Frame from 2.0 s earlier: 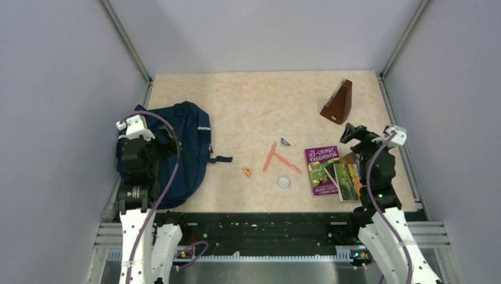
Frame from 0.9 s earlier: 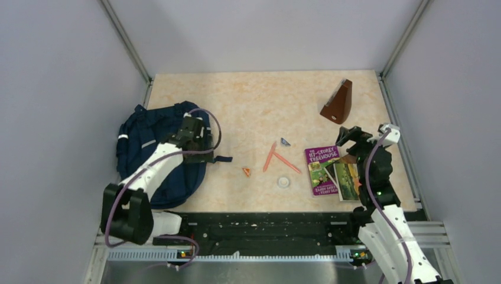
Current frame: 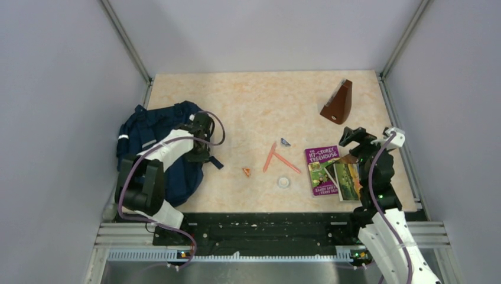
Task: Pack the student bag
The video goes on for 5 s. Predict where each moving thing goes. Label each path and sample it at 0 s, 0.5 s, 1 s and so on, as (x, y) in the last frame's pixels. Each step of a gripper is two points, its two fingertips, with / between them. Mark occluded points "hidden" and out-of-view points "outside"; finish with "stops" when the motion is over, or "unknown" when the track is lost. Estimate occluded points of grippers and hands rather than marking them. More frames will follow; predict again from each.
navy blue backpack: (162, 152) (180, 138) (191, 131) (201, 128) (207, 127) (207, 126) (206, 124) (205, 122) (198, 126) (199, 130) (208, 130)
robot's left gripper: (197, 163)/(197, 163) (210, 132)/(210, 132) (208, 121)/(208, 121) (212, 120)/(212, 120) (215, 118)/(215, 118) (214, 118)/(214, 118) (214, 118)/(214, 118) (216, 116)/(216, 116) (193, 127)/(200, 125) (154, 140)/(171, 132) (177, 143)/(194, 137)
robot's right gripper: (347, 127)/(368, 137) (346, 124)/(369, 132) (319, 127)/(340, 128) (284, 139)/(302, 130) (241, 169)/(256, 152) (230, 171)/(244, 153) (222, 171)/(235, 151) (233, 155)/(234, 154) (241, 140)/(242, 139) (244, 142)/(244, 141) (254, 144)/(269, 130)

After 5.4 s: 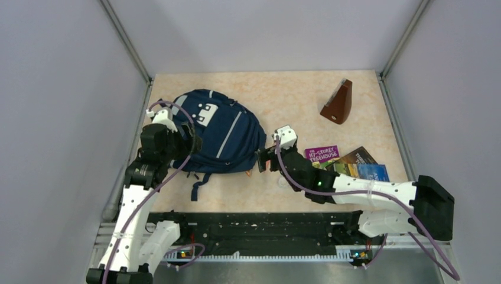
navy blue backpack: (214, 131) (214, 131) (213, 131) (215, 129) (228, 127) (237, 126) (239, 126) (238, 126) stops
robot's left gripper: (183, 145)/(200, 140) (175, 144)/(194, 141) (179, 146)/(197, 144) (187, 146)/(204, 145) (207, 153)/(224, 157) (217, 160)/(233, 166) (215, 161)/(229, 168) (221, 165)/(228, 168) (226, 165)/(226, 165) (225, 163)/(225, 163) (224, 161)/(224, 161)
robot's right gripper: (256, 151)/(276, 143) (250, 157)/(270, 155) (242, 155)/(259, 154) (252, 141)/(253, 141) (276, 121)/(277, 121) (284, 122)/(285, 122) (285, 121)/(286, 121) (283, 120)/(284, 120) (280, 121)/(285, 120) (288, 126)/(303, 123) (249, 168)/(259, 161)

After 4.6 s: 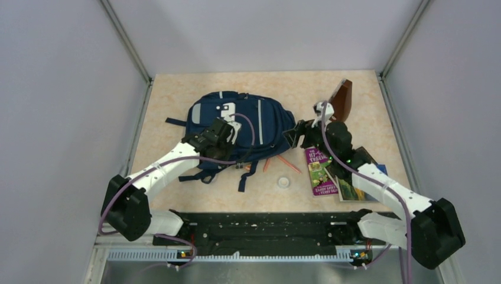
robot's left gripper: (225, 163)/(225, 163) (224, 160)/(224, 160) (223, 160)/(223, 160) (223, 160)/(223, 160) (223, 159)/(223, 159) (221, 157)/(221, 157) (213, 155)/(213, 155) (205, 153)/(205, 153) (205, 151)/(220, 154) (238, 159)/(249, 168) (244, 165)/(253, 173)
robot's right gripper: (283, 132)/(297, 128) (243, 173)/(251, 168) (238, 168)/(247, 164) (238, 162)/(243, 160) (240, 160)/(240, 160) (245, 160)/(245, 160) (251, 160)/(251, 159) (257, 160)/(258, 160) (261, 166)/(261, 166) (263, 169)/(263, 169) (264, 170)/(264, 169)

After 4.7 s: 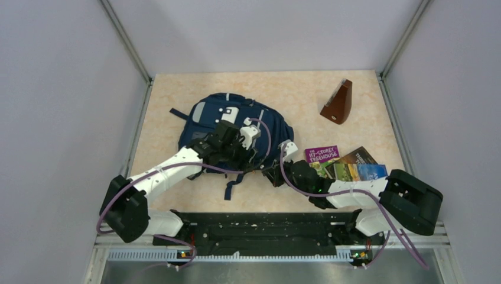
navy blue backpack: (234, 133) (234, 133) (231, 133) (228, 132) (219, 133) (218, 134) (215, 135) (212, 136) (211, 136) stops
robot's left gripper: (242, 160)/(252, 169) (246, 167)/(252, 171) (249, 167)/(249, 167) (231, 158)/(231, 158) (217, 156)/(217, 156) (215, 156)/(215, 156) (214, 158)/(214, 158) (213, 158)/(213, 158) (212, 158)/(212, 158) (211, 158)/(211, 158) (206, 155)/(206, 155)
robot's right gripper: (263, 169)/(263, 169) (264, 170)/(264, 169) (267, 166)/(267, 166) (270, 160)/(270, 160) (267, 159)/(267, 159) (268, 163)/(281, 158) (259, 157)/(269, 149) (256, 162)/(264, 154) (254, 164)/(261, 158) (255, 164)/(256, 164) (259, 160)/(259, 160)

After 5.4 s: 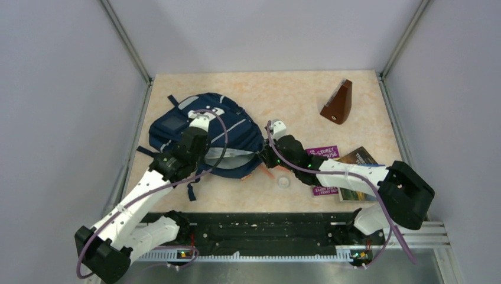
navy blue backpack: (206, 136) (208, 138) (210, 140) (211, 141) (211, 141) (211, 141) (210, 142) (207, 146) (205, 149) stops
robot's left gripper: (194, 149)/(194, 149) (205, 144)/(223, 153) (234, 155)/(248, 164) (239, 158)/(249, 164) (241, 161)/(250, 166) (248, 168)/(248, 168) (240, 158)/(240, 158) (220, 147)/(220, 147) (198, 134)/(198, 134) (187, 124)/(187, 124) (185, 120)/(185, 120)
robot's right gripper: (260, 153)/(261, 153) (259, 157)/(259, 156) (260, 159)/(260, 159) (260, 159)/(260, 159) (260, 160)/(261, 160) (261, 159)/(261, 159) (261, 153)/(261, 153) (259, 146)/(260, 146) (254, 140)/(254, 140) (255, 133)/(255, 133) (252, 127)/(253, 127)

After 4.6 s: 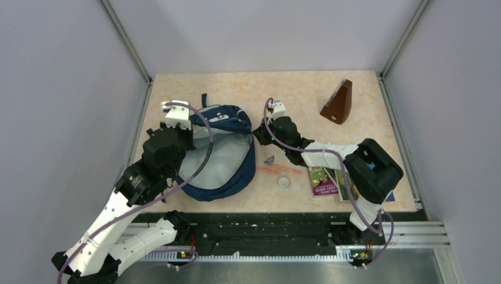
blue and green landscape book: (363, 182) (363, 182) (363, 182) (363, 182) (363, 182) (356, 177) (338, 165) (335, 163) (333, 162) (333, 157) (325, 150)
robot's left gripper: (187, 123)/(187, 123) (185, 120)/(185, 120) (187, 128)/(187, 128) (199, 131)/(199, 131) stops
robot's right gripper: (255, 131)/(255, 131) (252, 127)/(254, 127) (281, 125)/(302, 122) (332, 156)/(356, 163) (332, 161)/(353, 171) (322, 160)/(338, 166) (304, 157)/(312, 160) (298, 162)/(318, 162) (304, 163)/(320, 159) (311, 159)/(317, 158) (315, 147)/(315, 147)

